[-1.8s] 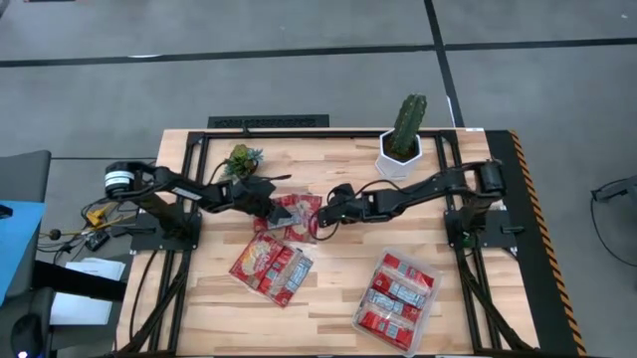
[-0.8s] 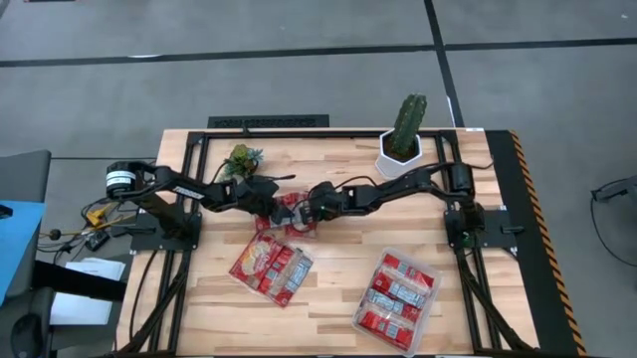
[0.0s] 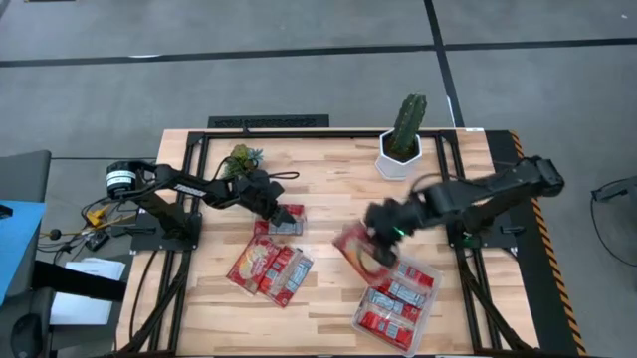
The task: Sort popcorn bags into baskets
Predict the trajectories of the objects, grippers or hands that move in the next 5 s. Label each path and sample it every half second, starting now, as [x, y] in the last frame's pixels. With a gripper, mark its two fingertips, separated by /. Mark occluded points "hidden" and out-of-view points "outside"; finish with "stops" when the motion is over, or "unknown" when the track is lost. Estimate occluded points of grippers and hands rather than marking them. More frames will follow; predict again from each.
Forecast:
red popcorn bag: [364, 254] [396, 296] [397, 317] [393, 320] stops
red popcorn bag: [280, 220] [280, 220] [280, 220] [280, 220] [280, 220] [280, 220] [280, 220] [278, 219] [287, 213] [320, 206] [365, 227]
robot's left gripper: [292, 218]/[297, 221] [292, 218]/[297, 221] [292, 218]/[297, 220] [292, 217]/[297, 220] [292, 210]/[296, 211] [253, 206]/[262, 208] [252, 215]/[260, 216] [258, 218]/[266, 219] [264, 223]/[271, 223] [281, 214]/[285, 215] [284, 208]/[288, 211]
robot's right gripper: [366, 241]/[366, 241] [395, 303]/[395, 301] [394, 314]/[394, 309] [387, 308]/[387, 295] [352, 247]/[356, 235] [306, 225]/[313, 218] [305, 221]/[314, 217] [291, 222]/[300, 220] [294, 216]/[294, 216] [330, 201]/[330, 201] [377, 226]/[377, 226]

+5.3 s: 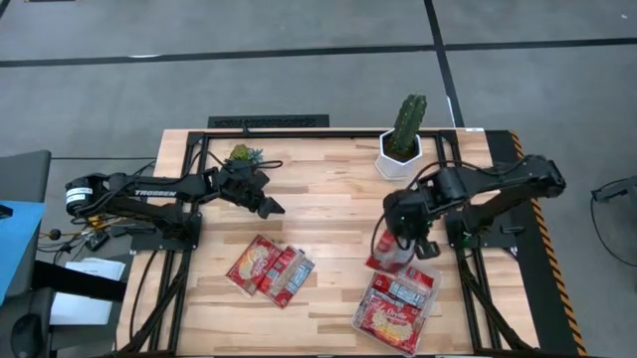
red popcorn bag: [392, 252] [391, 273] [395, 287] stops
robot's left gripper: [281, 207]/[286, 211] [280, 200]/[286, 203] [279, 200]/[285, 203] [279, 202]/[285, 205] [279, 204]/[285, 208] [278, 205]/[284, 209] [277, 206]/[283, 210] [276, 207]/[282, 211] [275, 211]/[280, 216] [257, 233]/[262, 238] [254, 228]/[259, 235]
robot's right gripper: [401, 237]/[400, 237] [407, 245]/[406, 245] [410, 264]/[408, 264] [419, 275]/[411, 271] [409, 271]/[395, 260] [374, 263]/[371, 251] [381, 269]/[381, 264] [382, 278]/[381, 273] [384, 292]/[383, 288] [349, 259]/[350, 255] [381, 261]/[382, 257]

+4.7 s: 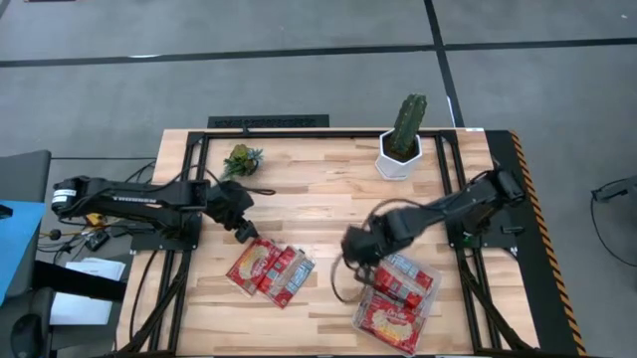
red popcorn bag: [287, 276] [287, 276] [287, 276] [287, 276] [287, 276] [287, 276] [288, 278] [294, 282] [295, 279] [294, 279] [316, 249]
red popcorn bag: [254, 264] [254, 264] [254, 264] [254, 264] [254, 264] [255, 263] [260, 264] stops
robot's left gripper: [254, 229]/[259, 235] [254, 227]/[260, 233] [257, 227]/[264, 232] [247, 243]/[254, 248] [250, 253]/[257, 258] [273, 277]/[276, 284] [279, 301]/[283, 311] [280, 297]/[285, 307] [280, 293]/[285, 303] [285, 294]/[289, 303] [282, 278]/[284, 287]
robot's right gripper: [362, 258]/[363, 254] [388, 268]/[389, 263] [385, 279]/[386, 275] [347, 260]/[348, 256] [306, 259]/[313, 251] [306, 258]/[313, 250] [308, 257]/[314, 249] [306, 261]/[312, 252] [304, 273]/[309, 265] [301, 266]/[302, 266] [318, 242]/[318, 242]

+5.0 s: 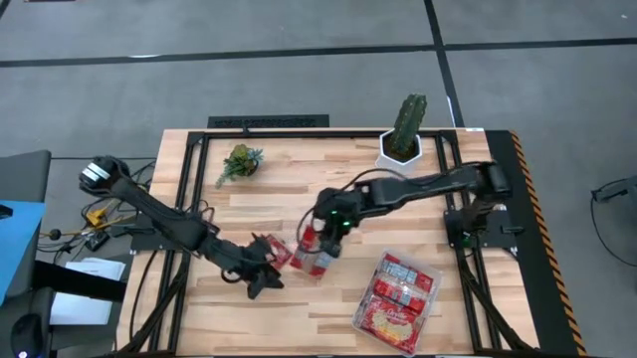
red popcorn bag: [316, 249] [375, 273] [392, 282] [400, 291] stops
red popcorn bag: [264, 264] [264, 264] [264, 264] [264, 264] [264, 264] [264, 264] [264, 264] [264, 264] [266, 263] [277, 266] [281, 266]
robot's left gripper: [282, 278]/[284, 287] [275, 261]/[278, 271] [274, 256]/[278, 266] [274, 253]/[278, 263] [274, 251]/[278, 261] [274, 251]/[278, 260] [258, 255]/[265, 264] [246, 259]/[254, 265] [247, 266]/[254, 272] [261, 280]/[268, 286] [266, 279]/[273, 285]
robot's right gripper: [318, 242]/[318, 242] [374, 265]/[374, 264] [405, 264]/[405, 263] [415, 275]/[413, 273] [424, 284]/[419, 280] [417, 284]/[402, 273] [378, 277]/[370, 263] [307, 262]/[312, 252] [288, 246]/[295, 238] [292, 246]/[299, 238] [293, 251]/[301, 244]

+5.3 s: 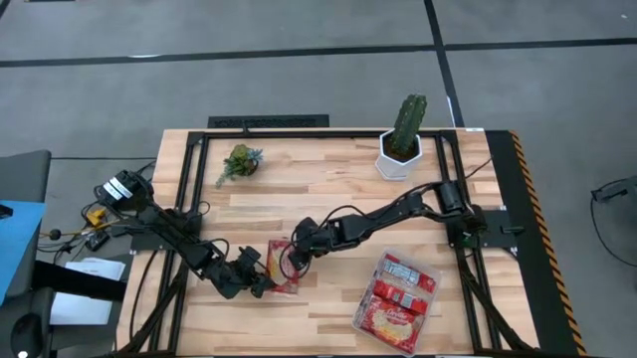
red popcorn bag: [283, 266] [282, 264] [291, 267] [345, 293] [388, 314] [390, 315] stops
robot's left gripper: [267, 278]/[274, 283] [269, 277]/[276, 281] [270, 282]/[274, 288] [269, 271]/[272, 278] [268, 271]/[272, 278] [268, 273]/[271, 279] [273, 272]/[271, 280] [225, 204]/[214, 215] [227, 197]/[222, 209] [248, 216]/[246, 226] [248, 214]/[246, 222]
robot's right gripper: [293, 255]/[301, 249] [284, 262]/[289, 258] [290, 248]/[290, 248] [359, 267]/[359, 266] [387, 311]/[387, 308] [390, 315]/[390, 307] [388, 304]/[388, 288] [401, 259]/[391, 241] [429, 219]/[420, 201] [418, 232]/[409, 218] [406, 233]/[400, 219]

